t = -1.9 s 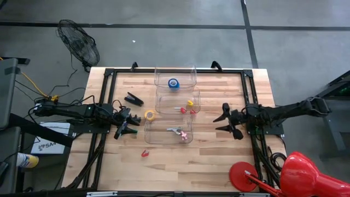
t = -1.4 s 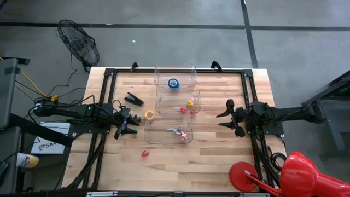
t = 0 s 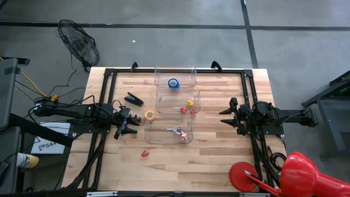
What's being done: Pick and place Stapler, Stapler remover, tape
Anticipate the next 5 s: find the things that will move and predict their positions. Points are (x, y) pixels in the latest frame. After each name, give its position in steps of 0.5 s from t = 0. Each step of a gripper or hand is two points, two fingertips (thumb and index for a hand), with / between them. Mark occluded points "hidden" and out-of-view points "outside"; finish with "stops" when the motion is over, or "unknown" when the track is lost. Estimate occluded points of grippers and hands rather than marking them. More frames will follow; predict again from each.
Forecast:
robot's left gripper: (139, 126)/(137, 132) (139, 126)/(137, 132) (139, 126)/(137, 131) (136, 127)/(135, 132) (131, 127)/(132, 132) (130, 138)/(132, 144) (140, 143)/(143, 149) (143, 145)/(147, 152) (141, 149)/(144, 156) (142, 149)/(146, 156) (144, 150)/(147, 156)

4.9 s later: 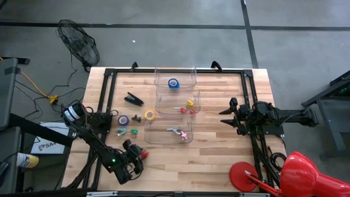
red staple remover: (145, 154) (144, 155) (144, 156) (145, 150) (145, 145) (151, 128) (157, 113) (159, 101) (167, 98) (174, 100) (173, 104)
robot's left gripper: (144, 150)/(147, 156) (145, 153)/(146, 155) (144, 156)/(145, 158) (142, 161)/(142, 162) (146, 146)/(146, 148) (153, 125)/(153, 127) (158, 111)/(159, 113) (159, 100)/(159, 101) (168, 94)/(168, 96) (176, 100)/(176, 102) (174, 102)/(176, 106)

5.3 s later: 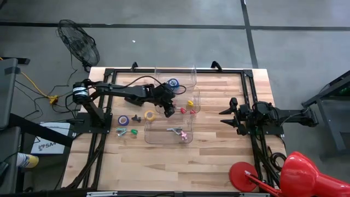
purple tape roll: (124, 120) (124, 120) (124, 120) (124, 120) (124, 120) (124, 120) (129, 113) (138, 99) (156, 88) (173, 79) (173, 77)
hand on the right: outside outside outside outside outside outside outside outside outside (174, 196)/(173, 189) (177, 194)/(173, 179)
robot's left gripper: (173, 102)/(175, 106) (152, 98)/(155, 103) (130, 104)/(134, 108) (122, 111)/(127, 114) (119, 114)/(124, 117) (118, 117)/(123, 119) (124, 118)/(125, 118) (133, 97)/(134, 97) (153, 76)/(153, 76) (169, 73)/(169, 73) (166, 69)/(167, 69)

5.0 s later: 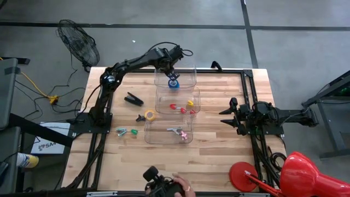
purple tape roll: (173, 77) (169, 77) (168, 79) (168, 80) (166, 82) (164, 83) stops
hand on the right: (177, 194)/(173, 179) (172, 186)/(168, 173) (170, 184)/(166, 172) (171, 185)/(166, 173) (170, 187)/(166, 174) (169, 188)/(165, 175) outside outside outside outside outside
robot's left gripper: (166, 69)/(167, 69) (161, 73)/(161, 73) (160, 75)/(161, 76) (160, 76)/(161, 77) (161, 78)/(162, 79) (159, 77)/(162, 81) (157, 72)/(160, 76) (144, 85)/(148, 89) (141, 101)/(144, 105) (143, 107)/(146, 111) (144, 110)/(147, 113)

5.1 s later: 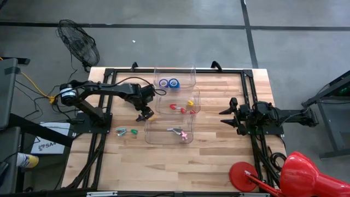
robot's left gripper: (144, 110)/(148, 114) (145, 110)/(148, 113) (144, 106)/(146, 108) (138, 102)/(140, 105) (140, 103)/(142, 106) (143, 106)/(145, 108) (144, 106)/(147, 108) (147, 106)/(148, 109) (149, 109)/(148, 112) (151, 109)/(149, 113) (152, 110)/(151, 113)

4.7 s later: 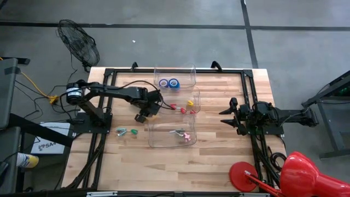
yellow tape roll: (150, 113) (148, 114) (147, 115) (148, 108) (150, 94) (158, 83) (162, 80) stops
hand on the right: outside outside outside outside outside (155, 196)/(153, 193) (158, 194)/(156, 188) (164, 191)/(163, 180) (167, 189)/(167, 176) (167, 190)/(167, 176) (159, 194)/(158, 185)
hand on the left: outside outside outside outside outside outside outside outside (136, 193)/(143, 182) (136, 192)/(142, 181) (133, 195)/(137, 187)
robot's left gripper: (151, 110)/(150, 113) (152, 111)/(151, 112) (148, 111)/(148, 111) (147, 106)/(147, 106) (148, 88)/(148, 88) (154, 74)/(154, 74) (161, 71)/(161, 71) (160, 73)/(160, 73) (161, 76)/(161, 76) (161, 75)/(162, 77) (160, 71)/(160, 75)

